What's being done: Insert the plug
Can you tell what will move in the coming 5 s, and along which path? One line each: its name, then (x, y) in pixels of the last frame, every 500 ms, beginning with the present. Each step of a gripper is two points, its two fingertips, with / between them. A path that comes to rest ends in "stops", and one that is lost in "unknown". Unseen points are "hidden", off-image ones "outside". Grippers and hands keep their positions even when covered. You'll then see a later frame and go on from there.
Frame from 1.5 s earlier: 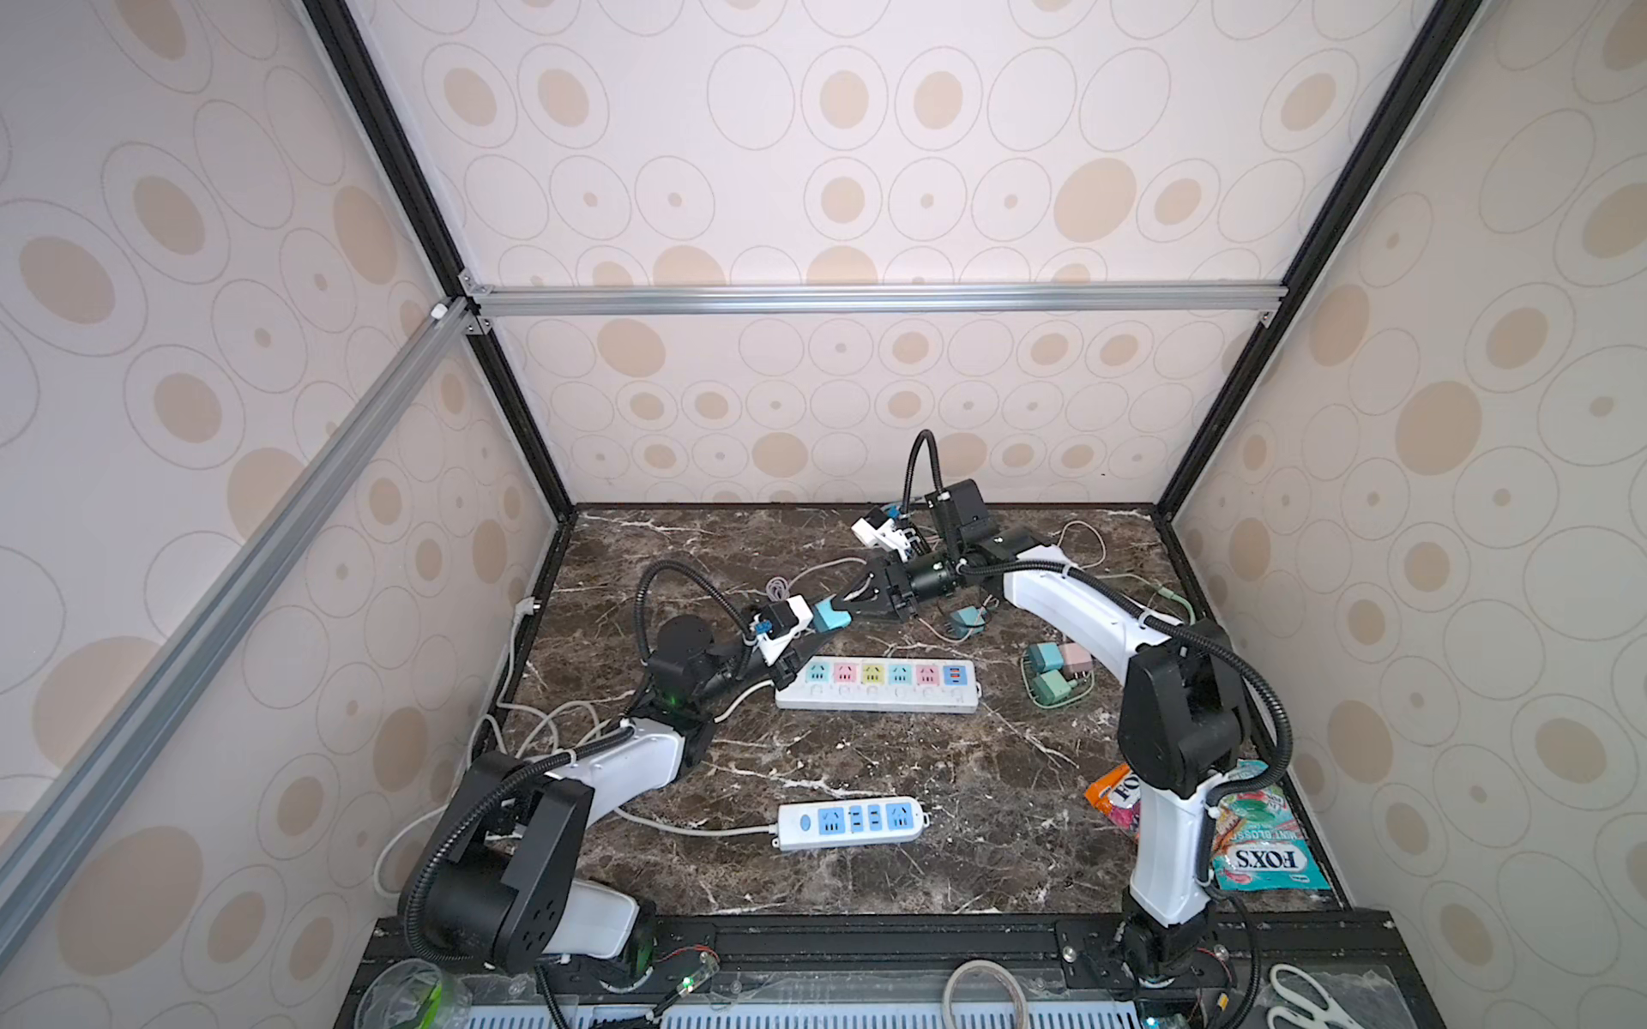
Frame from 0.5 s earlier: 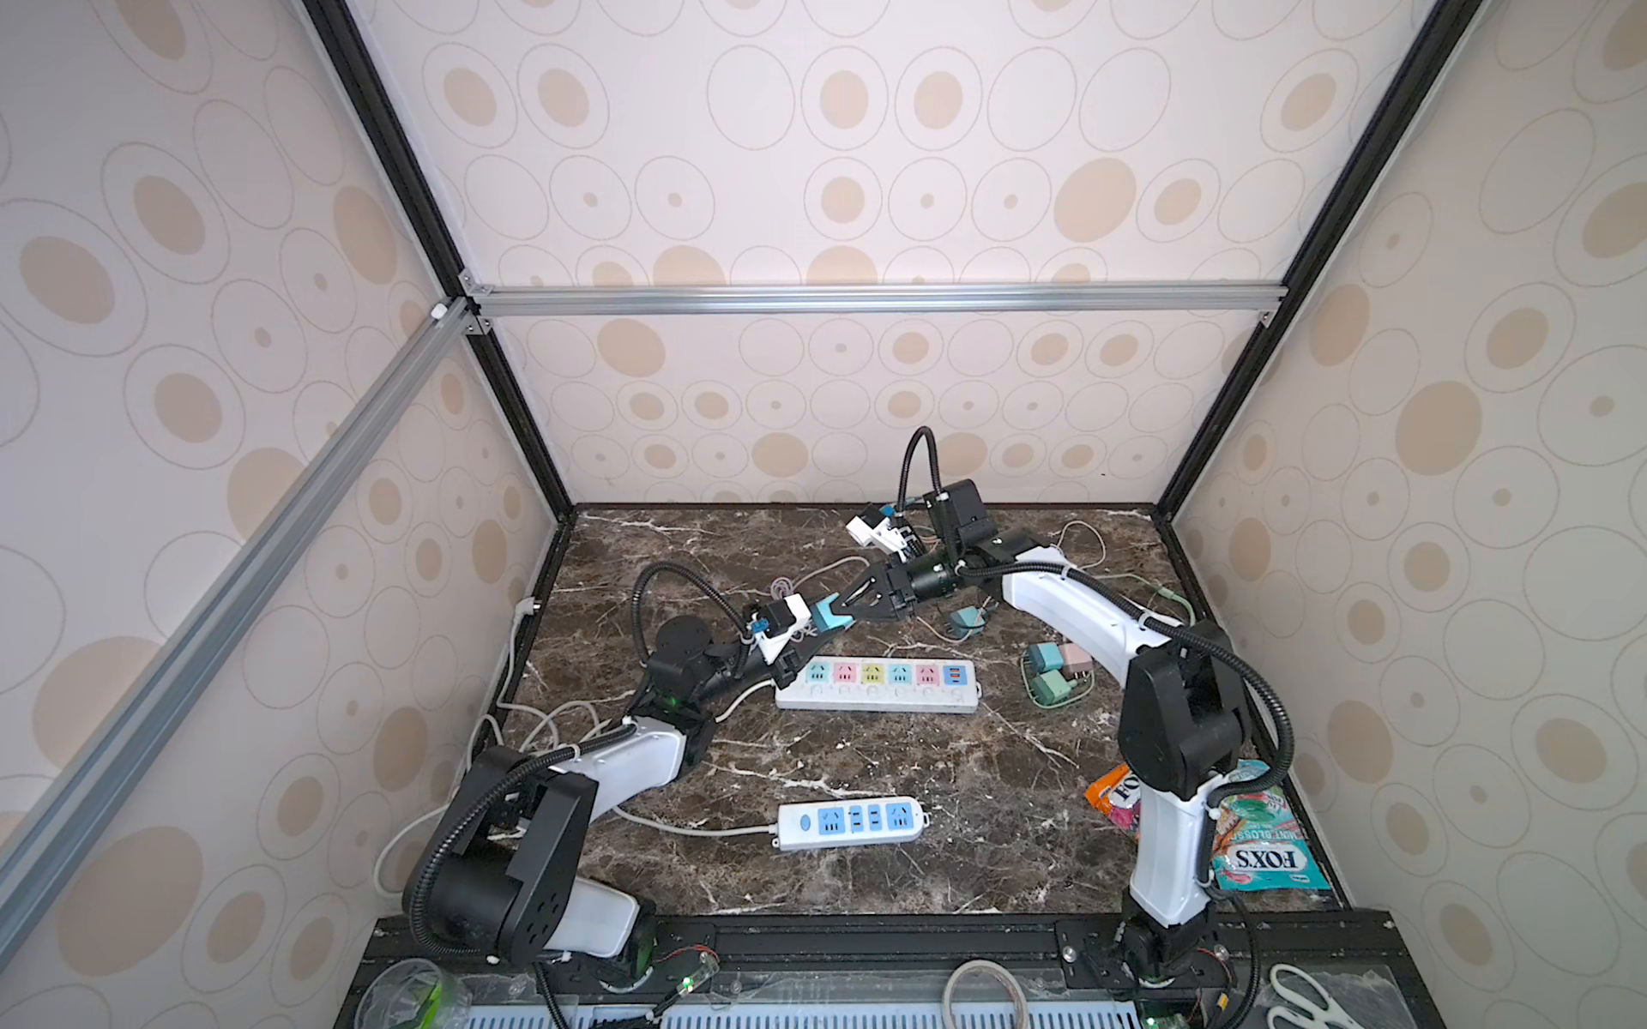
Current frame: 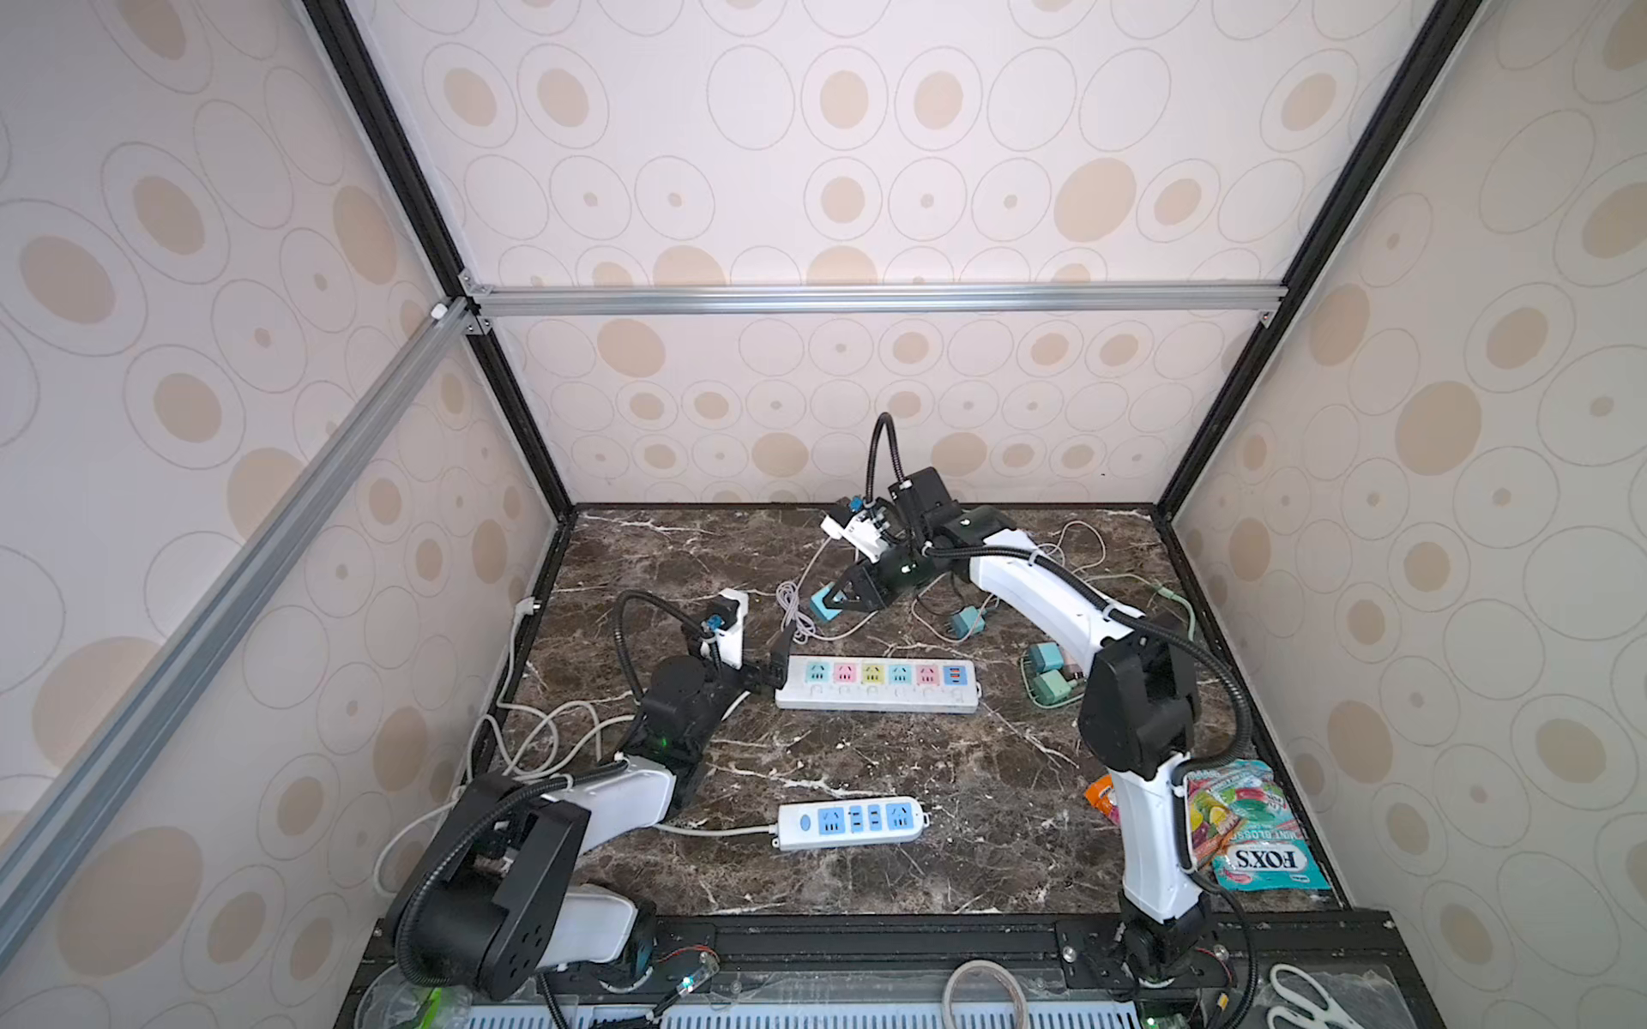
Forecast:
teal plug with white cable: (823, 605) (822, 634) (821, 662) (819, 667) (821, 673) (831, 681) stops
left gripper: (780, 666)/(785, 682) (746, 657)/(762, 666) (716, 648)/(741, 651) (717, 648)/(743, 652) (721, 650)/(747, 655) (732, 653)/(758, 658) (735, 651)/(761, 656) (739, 647)/(767, 652) (762, 635)/(795, 638) (784, 622)/(822, 624) (792, 618)/(830, 621)
right gripper: (821, 597)/(834, 612) (818, 629)/(835, 638) (816, 659)/(836, 662) (813, 666)/(835, 667) (813, 673)/(836, 673) (822, 681)/(845, 681) (835, 693)/(859, 694) (868, 705)/(894, 710) (946, 684)/(976, 691) (1024, 664)/(1057, 671) (1041, 662)/(1071, 679)

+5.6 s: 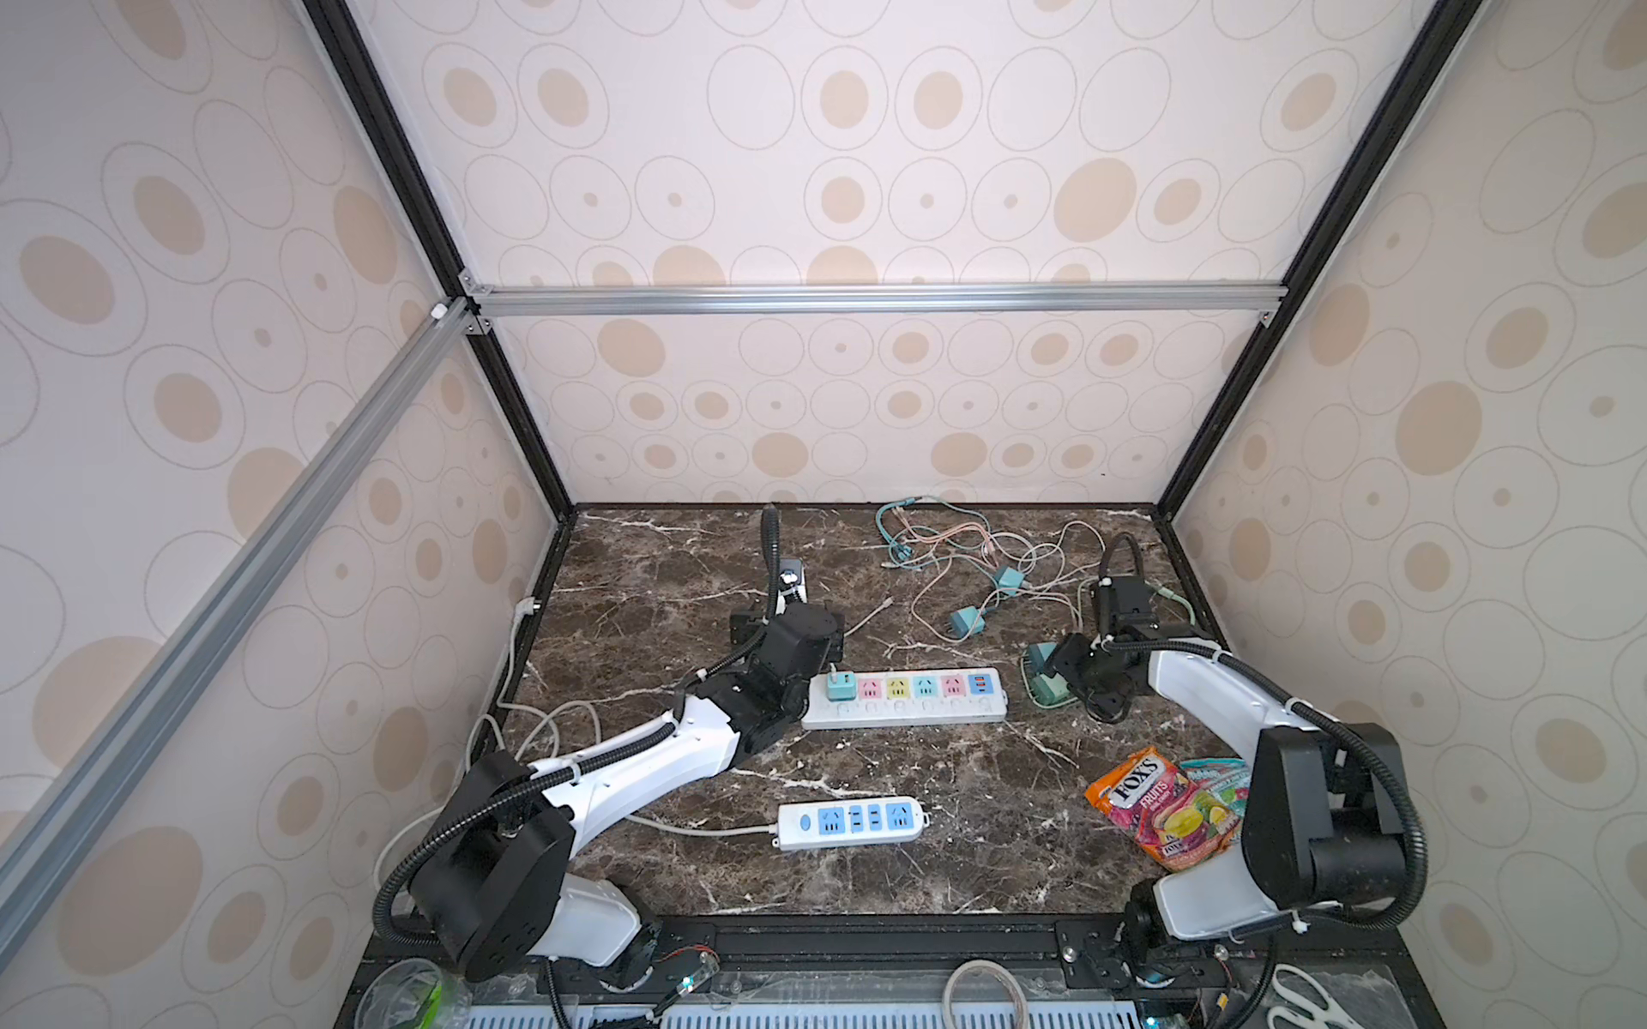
light green plug: (1053, 687) hidden hidden hidden (1112, 576) (1018, 588) (961, 611) (940, 617) (930, 613) stops
teal plug: (1045, 659) hidden hidden (1045, 659) (1078, 644) hidden hidden hidden hidden hidden hidden
left gripper: (798, 615)/(836, 620) (796, 617)/(834, 622) (797, 617)/(836, 623) (795, 615)/(834, 620) (836, 608)/(855, 622) (911, 607)/(905, 639) (911, 585)/(904, 626) (921, 594)/(908, 632) (929, 601)/(916, 630) stops
right gripper: (1050, 664)/(1076, 695) (1037, 669)/(1065, 703) (1034, 673)/(1061, 705) (1053, 665)/(1074, 684) (1096, 592)/(1121, 595) (1010, 603)/(1031, 589) (958, 626)/(974, 611) (940, 632)/(956, 615) (930, 628)/(945, 610) stops

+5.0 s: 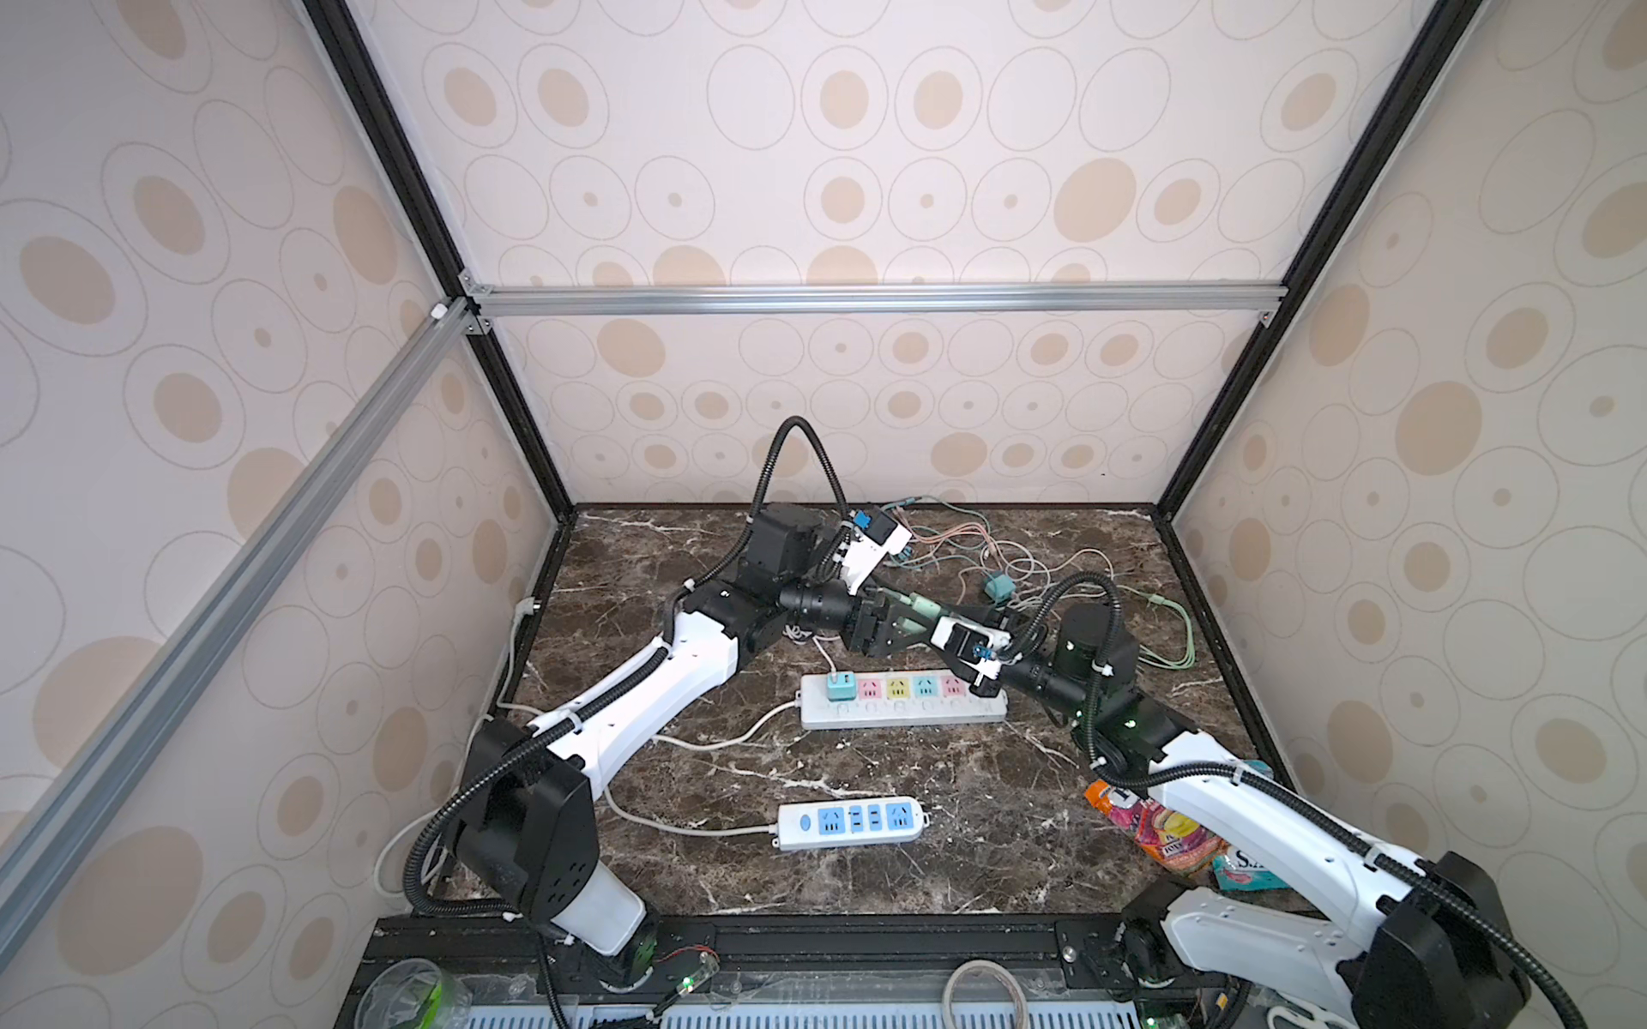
light green plug: (921, 612) (925, 602) (928, 591) (929, 587) (934, 591) (961, 575) (1000, 529) (998, 507) (929, 473) (744, 347) hidden
teal plug: hidden hidden (1027, 643) hidden hidden (1036, 627) (1050, 614) (1047, 621) (1047, 623) (1047, 623) hidden
left gripper: (926, 607)/(916, 625) (925, 597)/(922, 617) (924, 588)/(927, 608) (924, 584)/(929, 605) (929, 589)/(934, 609) (954, 572)/(959, 593) (990, 523)/(995, 548) (990, 503)/(996, 527) (922, 474)/(934, 491) (733, 352)/(760, 359) (730, 459)/(752, 465)
right gripper: (926, 630)/(944, 607) (973, 615)/(993, 594) (1019, 600)/(1041, 581) (1010, 592)/(1035, 574) (984, 584)/(1006, 568) (1018, 529)/(1032, 506) (1089, 418)/(1103, 363) (1099, 370)/(1110, 296) (1018, 387)/(1017, 325) (876, 377)/(858, 316) (823, 500)/(815, 478)

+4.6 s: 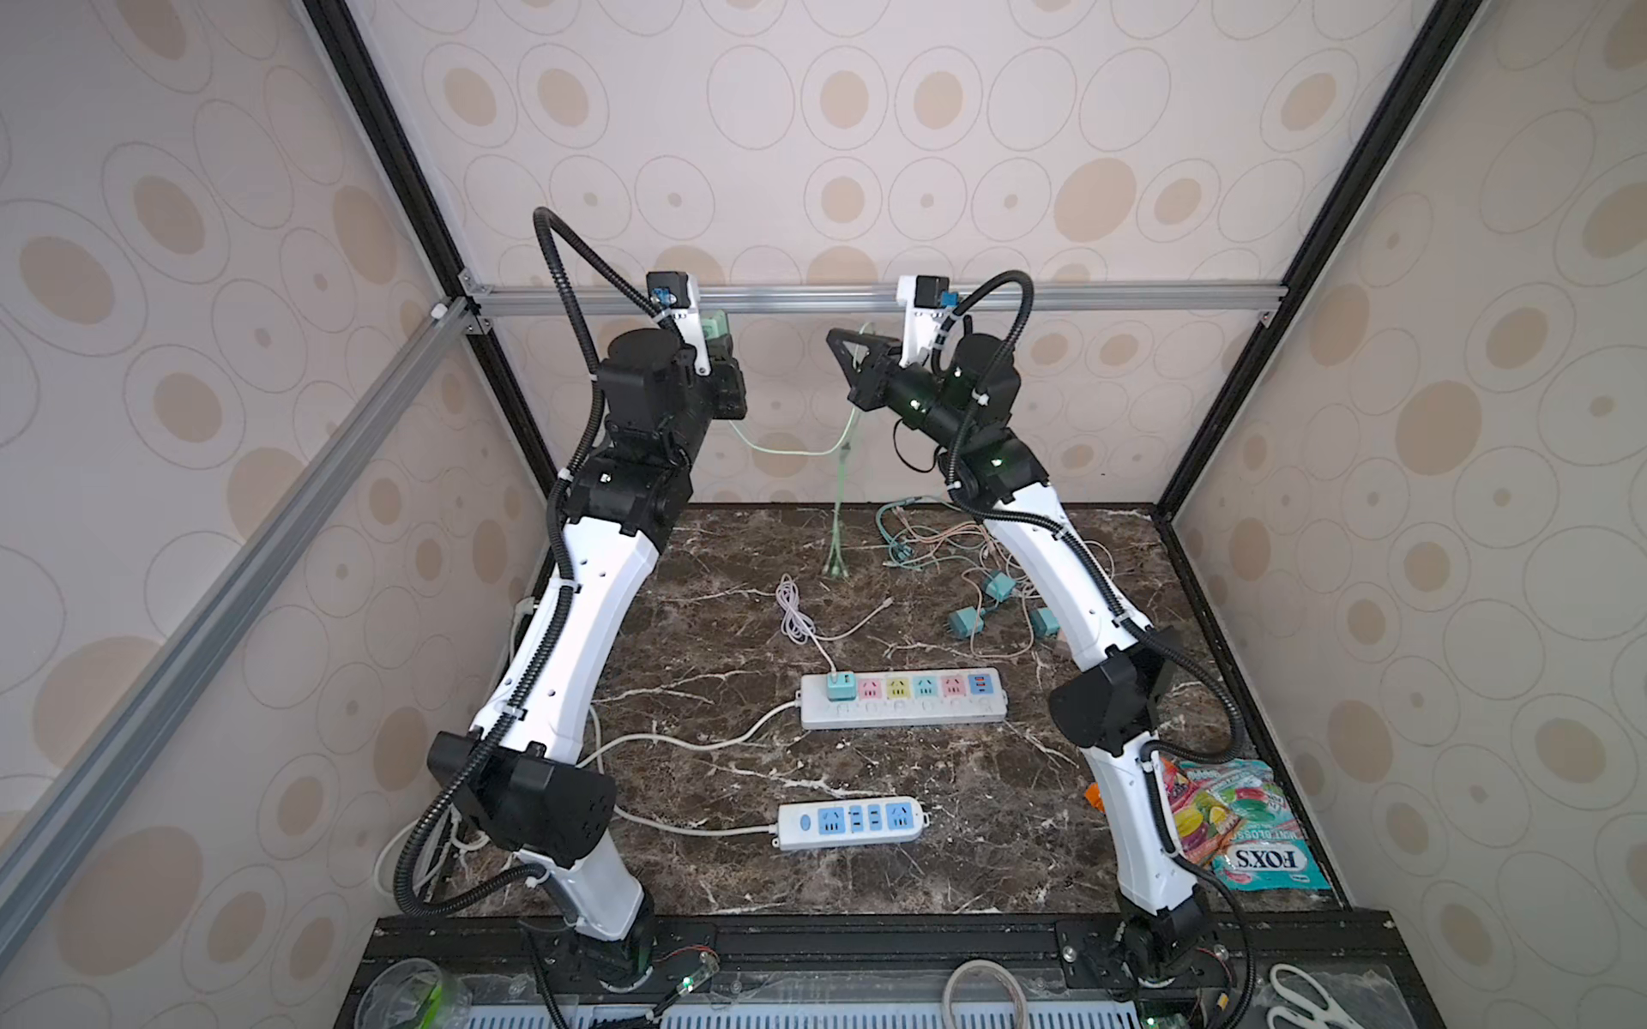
light green plug: (715, 334) hidden hidden (849, 548) (872, 571) (881, 618) (878, 655) (873, 677) stops
left gripper: (705, 342)/(733, 350) (736, 489)/(757, 494) (746, 499)/(767, 504) (811, 539)/(828, 543) (860, 577)/(875, 581) (865, 622)/(882, 627) (860, 658)/(878, 661) (855, 680)/(875, 681) stops
right gripper: (852, 391)/(831, 334) (816, 527)/(811, 514) (872, 571)/(867, 545) (924, 593)/(915, 564) (955, 619)/(945, 586) (973, 654)/(963, 621) (980, 670)/(970, 637) stops

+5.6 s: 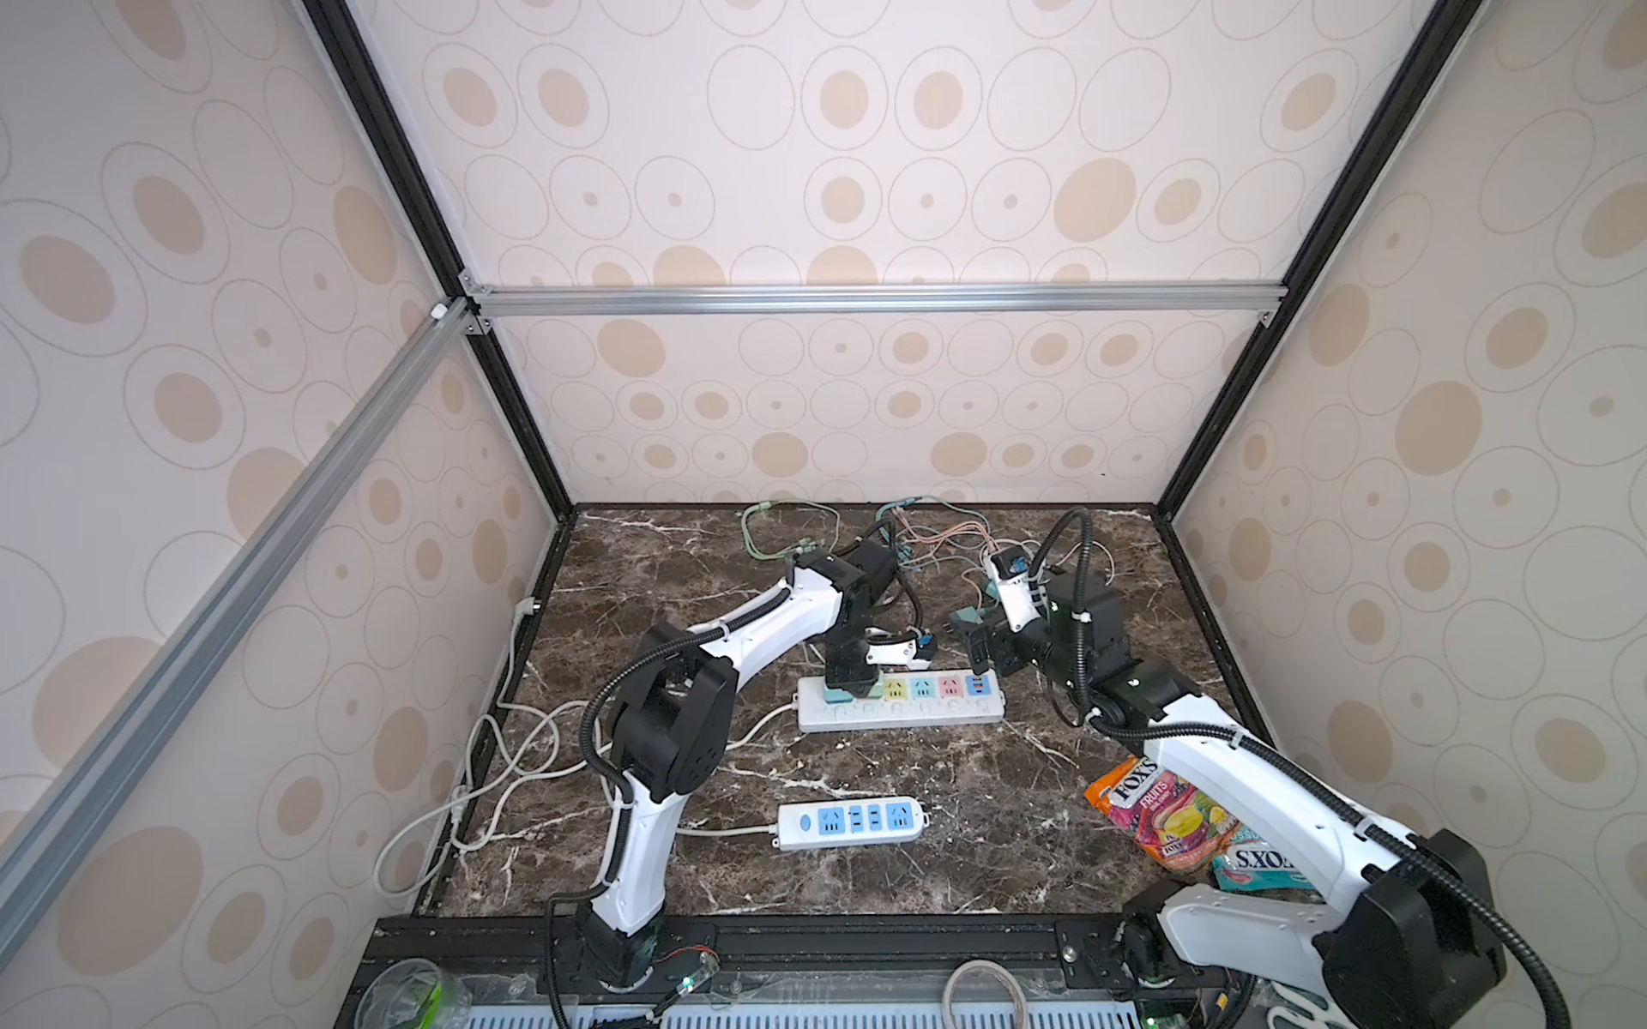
left gripper: (854, 687)/(875, 687) (855, 686)/(876, 686) (856, 685)/(877, 685) (857, 685)/(877, 685) (855, 686)/(876, 686) (855, 686)/(875, 686) (856, 680)/(879, 679) (856, 660)/(883, 651) (862, 642)/(885, 625) stops
right gripper: (980, 671)/(970, 638) (980, 671)/(970, 638) (980, 671)/(970, 638) (980, 671)/(970, 638) (980, 671)/(970, 638) (980, 671)/(970, 638) (981, 667)/(972, 633) (983, 643)/(979, 611) (970, 619)/(973, 590) (996, 565)/(1006, 537) (1043, 568)/(1055, 538)

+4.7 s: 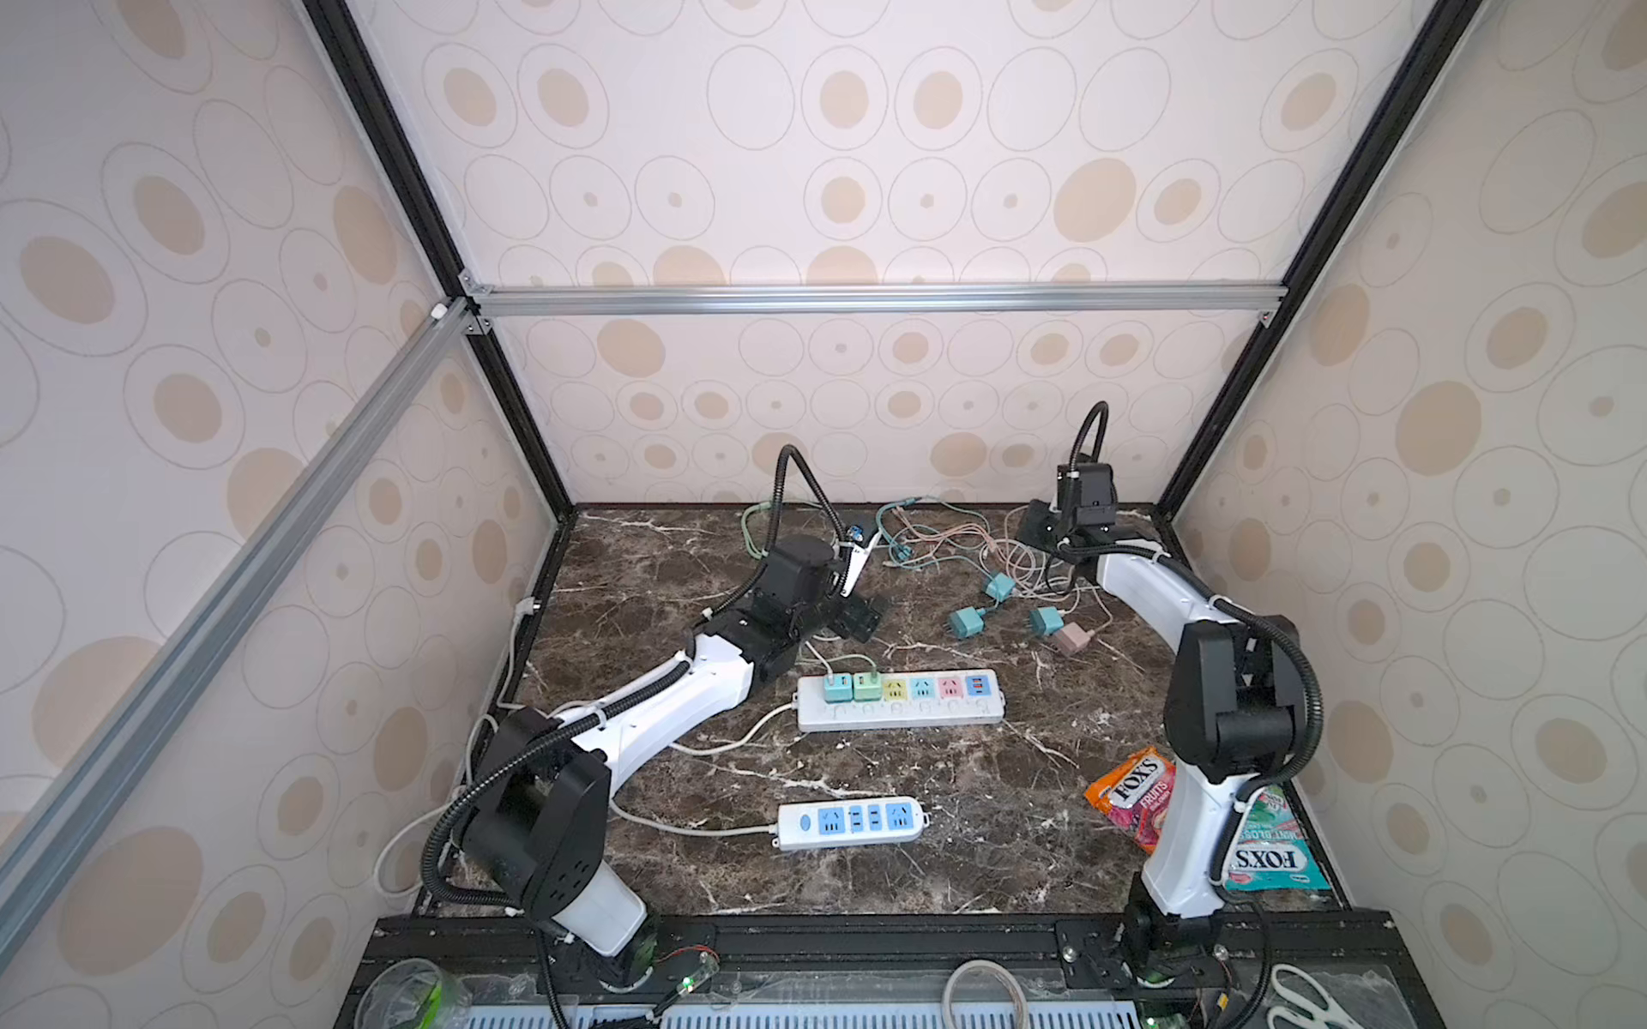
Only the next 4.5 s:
pink plug: (1071, 638) (1074, 638) (1076, 638) (1076, 638) (1073, 645) (1078, 653) hidden hidden hidden (1011, 594)
right gripper: (1017, 535)/(1029, 507) (1061, 590)/(1072, 558) (1079, 628)/(1080, 593) (1081, 653)/(1065, 617) (1082, 656)/(1061, 622) (1083, 662)/(1063, 636) (1083, 666)/(1067, 644) (1092, 660)/(1080, 644) (1090, 646)/(1087, 628) (1022, 616)/(1035, 599)

